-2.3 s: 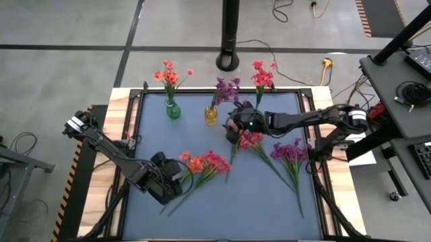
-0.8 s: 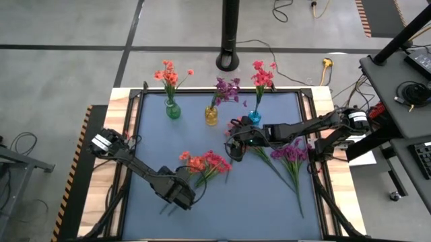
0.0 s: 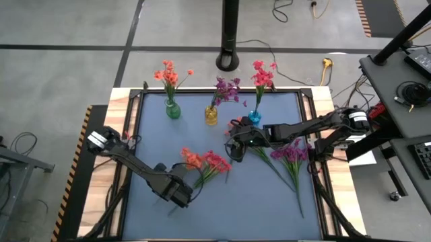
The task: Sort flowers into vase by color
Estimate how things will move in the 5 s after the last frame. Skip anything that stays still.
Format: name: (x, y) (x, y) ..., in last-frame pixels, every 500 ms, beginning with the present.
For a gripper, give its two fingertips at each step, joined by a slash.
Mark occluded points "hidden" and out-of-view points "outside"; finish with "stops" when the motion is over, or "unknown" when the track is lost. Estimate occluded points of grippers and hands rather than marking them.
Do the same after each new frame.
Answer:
orange flower bunch: (187, 171) (180, 138) (179, 109) (179, 91) (167, 82) (159, 74) (162, 75) (163, 76) (163, 77) (163, 80) (163, 86)
robot's left gripper: (176, 179)/(177, 179) (180, 155)/(181, 156) (166, 112)/(166, 112) (190, 99)/(190, 99) (171, 91)/(171, 92) (164, 83)/(165, 83) (169, 82)/(169, 82) (166, 84)/(167, 85) (166, 85)/(167, 86) (165, 86)/(170, 88) (164, 92)/(173, 97)

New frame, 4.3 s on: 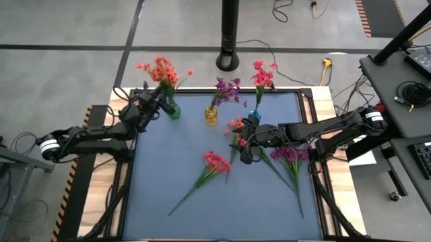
orange flower bunch: (163, 77) (163, 83) (164, 89) stops
purple flower bunch: (290, 163) (290, 163) (290, 163) (290, 163) (290, 163) (290, 163) (290, 163) (290, 163) (287, 164) (284, 164) (272, 154)
purple flower bunch: (293, 166) (293, 166) (293, 166) (293, 166) (293, 166) (293, 166) (293, 166) (293, 166) (291, 166) (288, 167) (283, 163)
robot's left gripper: (164, 85)/(168, 87) (167, 90)/(174, 94) (162, 96)/(171, 102) (160, 116)/(169, 122) (163, 141)/(169, 148) (171, 154)/(177, 162) (180, 152)/(185, 162) (182, 149)/(187, 160) stops
robot's right gripper: (229, 144)/(232, 132) (229, 145)/(232, 132) (229, 145)/(232, 132) (231, 146)/(234, 134) (249, 158)/(255, 149) (270, 180)/(278, 172) (292, 183)/(302, 176) (290, 176)/(299, 171) (289, 175)/(292, 173) (290, 174)/(290, 174) (282, 165)/(282, 164)

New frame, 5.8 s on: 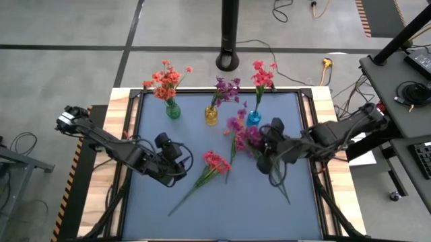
purple flower bunch: (248, 135) (242, 126) (236, 109) (222, 96) (215, 93) (216, 91) (217, 89) (216, 91) (215, 90) (213, 88) (211, 86)
robot's left gripper: (184, 145)/(190, 156) (182, 134)/(188, 146) (171, 126)/(178, 137) (170, 126)/(177, 136) (169, 125)/(177, 135) stops
robot's right gripper: (249, 143)/(249, 143) (232, 131)/(232, 131) (223, 111)/(224, 110) (212, 99)/(213, 99) (211, 94)/(211, 94) (209, 94)/(210, 93) (210, 93)/(210, 93) (210, 94)/(210, 94) (209, 94)/(210, 94) (209, 91)/(209, 91) (208, 91)/(208, 91)

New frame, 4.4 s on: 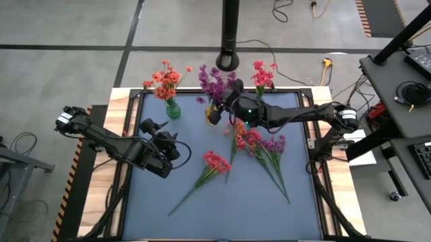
robot's right gripper: (209, 91)/(209, 91) (209, 90)/(209, 90) (208, 91)/(208, 91) (208, 91)/(208, 91) (208, 90)/(208, 90) (207, 91)/(208, 91) (208, 92)/(208, 92) (207, 92)/(209, 90) (207, 92)/(210, 89) (206, 94)/(212, 87) (207, 94)/(215, 85)

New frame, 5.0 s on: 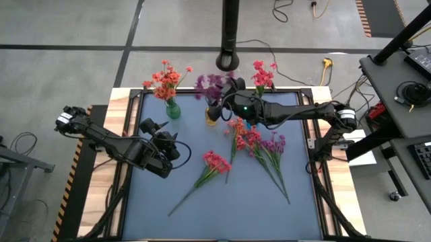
robot's left gripper: (169, 122)/(177, 132) (169, 122)/(177, 132) (173, 127)/(180, 138) (181, 135)/(187, 146) (181, 137)/(187, 149) (182, 138)/(188, 149) (184, 138)/(189, 150) (193, 161)/(197, 173) (190, 182)/(193, 194) (191, 184)/(194, 193) (191, 189)/(191, 189)
robot's right gripper: (207, 94)/(215, 85) (206, 96)/(215, 86) (211, 115)/(218, 101) (238, 142)/(244, 129) (254, 161)/(258, 150) (266, 168)/(270, 159) (249, 161)/(254, 153) (246, 162)/(250, 153) (246, 165)/(250, 156) (245, 166)/(249, 157) (246, 171)/(250, 162)

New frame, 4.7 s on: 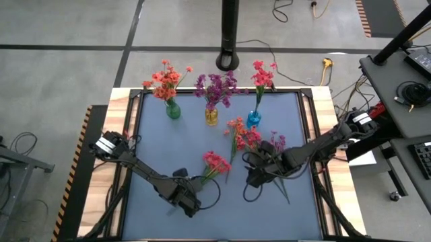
pink flower bunch: (208, 172) (219, 177) (231, 182) (236, 177) (238, 170) (240, 170) (246, 162) (264, 124) (273, 97) (271, 93) (269, 94)
robot's left gripper: (192, 187)/(193, 191) (191, 190)/(191, 190) (206, 183)/(206, 183) (220, 178)/(220, 178) (225, 175)/(225, 175) (225, 171)/(225, 172) (222, 164)/(223, 172) (207, 152)/(210, 161) stops
robot's right gripper: (245, 167)/(249, 158) (247, 173)/(250, 164) (253, 179)/(256, 169) (234, 179)/(235, 167) (222, 178)/(223, 166) (222, 173)/(222, 171) (224, 167)/(224, 166) (249, 120)/(250, 119) (259, 101)/(260, 100) stops

